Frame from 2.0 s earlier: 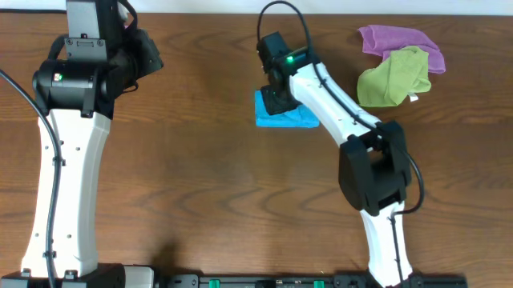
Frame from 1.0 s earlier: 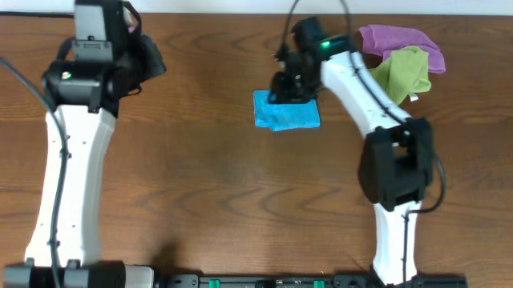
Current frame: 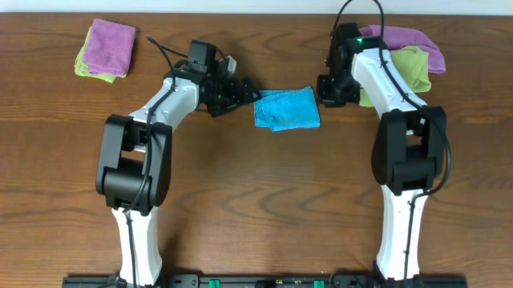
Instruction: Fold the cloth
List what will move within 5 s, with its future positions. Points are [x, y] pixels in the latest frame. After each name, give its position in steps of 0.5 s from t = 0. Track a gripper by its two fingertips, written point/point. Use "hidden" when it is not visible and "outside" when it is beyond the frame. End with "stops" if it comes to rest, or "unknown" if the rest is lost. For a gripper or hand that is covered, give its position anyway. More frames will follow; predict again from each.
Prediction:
blue cloth: [286, 109] [282, 110] [278, 110] [275, 104] [161, 45] [99, 16] [105, 28] [102, 33] [102, 39] stops
robot's left gripper: [237, 107]/[261, 97] [251, 115]/[274, 106] [255, 116]/[274, 106] [257, 104]/[257, 104] outside [92, 7]/[92, 6] [100, 30]/[101, 29] [96, 56]/[97, 28] [85, 71]/[83, 40] [60, 83]/[82, 53] [105, 108]/[157, 101]
robot's right gripper: [327, 106]/[327, 106] [310, 110]/[310, 110] [303, 109]/[303, 109] [315, 113]/[315, 113] [330, 95]/[330, 95] [327, 93]/[327, 93] [327, 93]/[327, 93] [326, 91]/[326, 91] [327, 93]/[327, 93] [337, 73]/[375, 78] [377, 102]/[430, 98]

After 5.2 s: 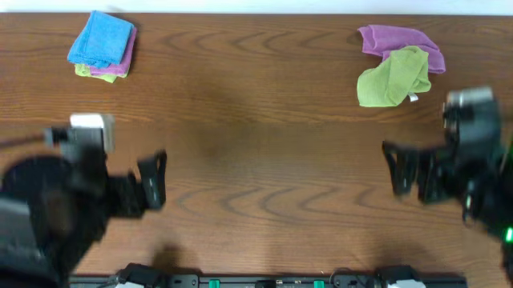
robot's left gripper: [110, 157]/[164, 158] [114, 168]/[167, 169] [102, 169]/[157, 169] [106, 176]/[155, 177] [124, 191]/[166, 190] [127, 195]/[168, 193] [138, 202]/[177, 201] stops
robot's right gripper: [383, 149]/[439, 138] [375, 168]/[428, 156] [375, 168]/[428, 156] [375, 168]/[428, 156] [375, 168]/[428, 156] [375, 168]/[428, 156] [375, 168]/[428, 156] [375, 168]/[428, 156] [389, 178]/[446, 165] [378, 185]/[432, 175] [348, 196]/[389, 186]

